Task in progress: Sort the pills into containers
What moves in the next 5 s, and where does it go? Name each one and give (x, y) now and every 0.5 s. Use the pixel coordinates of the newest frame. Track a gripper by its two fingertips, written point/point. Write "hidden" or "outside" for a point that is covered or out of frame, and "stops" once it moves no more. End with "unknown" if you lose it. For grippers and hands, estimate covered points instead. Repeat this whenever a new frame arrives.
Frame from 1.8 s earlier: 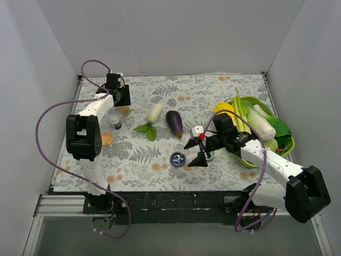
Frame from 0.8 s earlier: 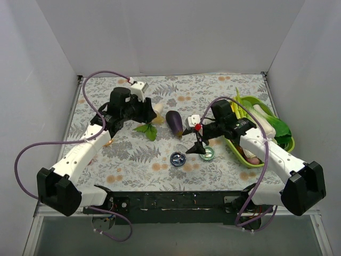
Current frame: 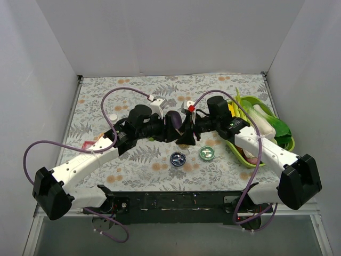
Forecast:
clear bottle of yellow pills: (181, 141) (182, 148) (186, 136) (186, 135) (185, 135) (176, 151) (178, 158) stops
robot's left gripper: (174, 134)/(180, 135) (158, 122)/(172, 123) (170, 137)/(181, 143) (183, 135)/(195, 139) (185, 137)/(192, 140) (173, 153)/(178, 162) (172, 159)/(177, 168) (173, 160)/(177, 168) (170, 156)/(179, 171) (177, 159)/(181, 166) (176, 162)/(179, 171)
robot's right gripper: (175, 142)/(176, 133) (178, 149)/(178, 140) (183, 131)/(184, 127) (186, 128)/(186, 126) (186, 131)/(187, 127) (185, 151)/(182, 137) (183, 160)/(180, 148) (182, 159)/(180, 152) (183, 156)/(181, 149) (183, 155)/(181, 150) (185, 162)/(181, 153)

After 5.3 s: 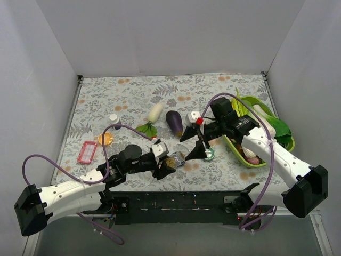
clear bottle of yellow pills: (174, 160) (173, 157) (172, 154) (172, 157) (173, 163) (174, 169) (172, 162) (171, 159) (171, 158) (173, 166) (173, 166)
robot's left gripper: (172, 160)/(175, 169) (170, 155)/(175, 164) (171, 150)/(176, 159) (171, 150)/(177, 159) (171, 150)/(176, 159) (172, 170)/(174, 180) (169, 163)/(172, 172) (170, 155)/(175, 165) (169, 154)/(174, 163) (172, 166)/(175, 176) (171, 167)/(174, 176)
robot's right gripper: (185, 158)/(180, 141) (178, 146)/(183, 140) (176, 151)/(181, 148) (176, 150)/(179, 148) (177, 150)/(178, 148) (180, 171)/(175, 163) (180, 155)/(177, 138) (174, 151)/(179, 146) (173, 153)/(176, 150) (178, 168)/(173, 160) (184, 161)/(177, 142)

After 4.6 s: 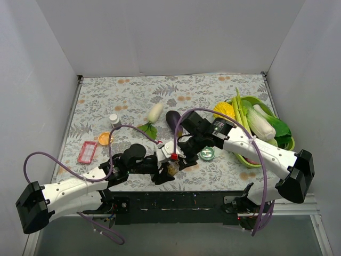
robot's right gripper: (178, 170)/(173, 161) (185, 155)/(181, 135) (182, 159)/(182, 149) (177, 160)/(179, 153) (177, 160)/(177, 155) (181, 166)/(176, 158) (180, 168)/(175, 160) (180, 167)/(176, 160) (182, 169)/(177, 161) (183, 171)/(176, 158) (174, 157)/(177, 146)

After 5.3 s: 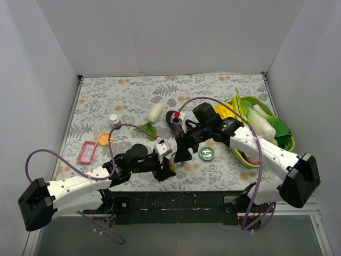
clear bottle of yellow pills: (173, 164) (173, 165) (173, 167) (168, 152) (153, 128) (143, 126) (148, 138) (157, 150) (160, 156) (160, 157) (159, 159)
robot's left gripper: (172, 165)/(176, 173) (172, 165)/(176, 173) (172, 170)/(174, 180) (172, 161)/(175, 171) (144, 96)/(151, 102) (149, 106)/(155, 116) (152, 137)/(157, 148) (161, 151)/(164, 161) (161, 152)/(164, 162) (157, 160)/(159, 170) (157, 163)/(158, 172)
robot's right gripper: (174, 161)/(177, 151) (174, 160)/(175, 155) (176, 157)/(172, 149) (191, 139)/(193, 132) (193, 136)/(196, 130) (195, 135)/(198, 130) (195, 136)/(198, 130) (194, 137)/(197, 132) (195, 140)/(198, 135) (196, 142)/(199, 137) (196, 143)/(199, 139)

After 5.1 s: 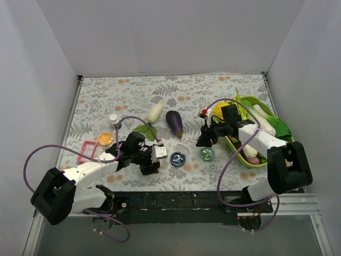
clear bottle of yellow pills: (159, 159) (163, 160) (166, 160) (167, 160) stops
robot's left gripper: (157, 162)/(159, 172) (160, 164)/(161, 173) (161, 166)/(163, 175) (162, 166)/(164, 175) (161, 166)/(164, 174) (161, 166)/(165, 174) stops

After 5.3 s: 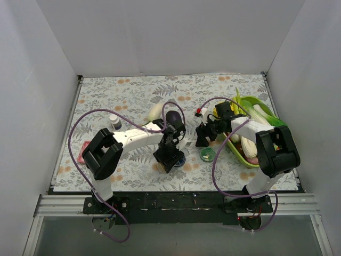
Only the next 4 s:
clear bottle of yellow pills: (168, 163) (168, 163) (168, 162) (167, 160) (164, 158) (160, 156) (157, 155) (158, 155) (164, 161)
robot's left gripper: (161, 166)/(168, 172) (161, 166)/(167, 173) (161, 166)/(167, 173) (159, 167)/(165, 174) (164, 150)/(169, 159) (158, 143)/(163, 154) (160, 149)/(164, 160) (160, 150)/(165, 161) (165, 157)/(168, 167)

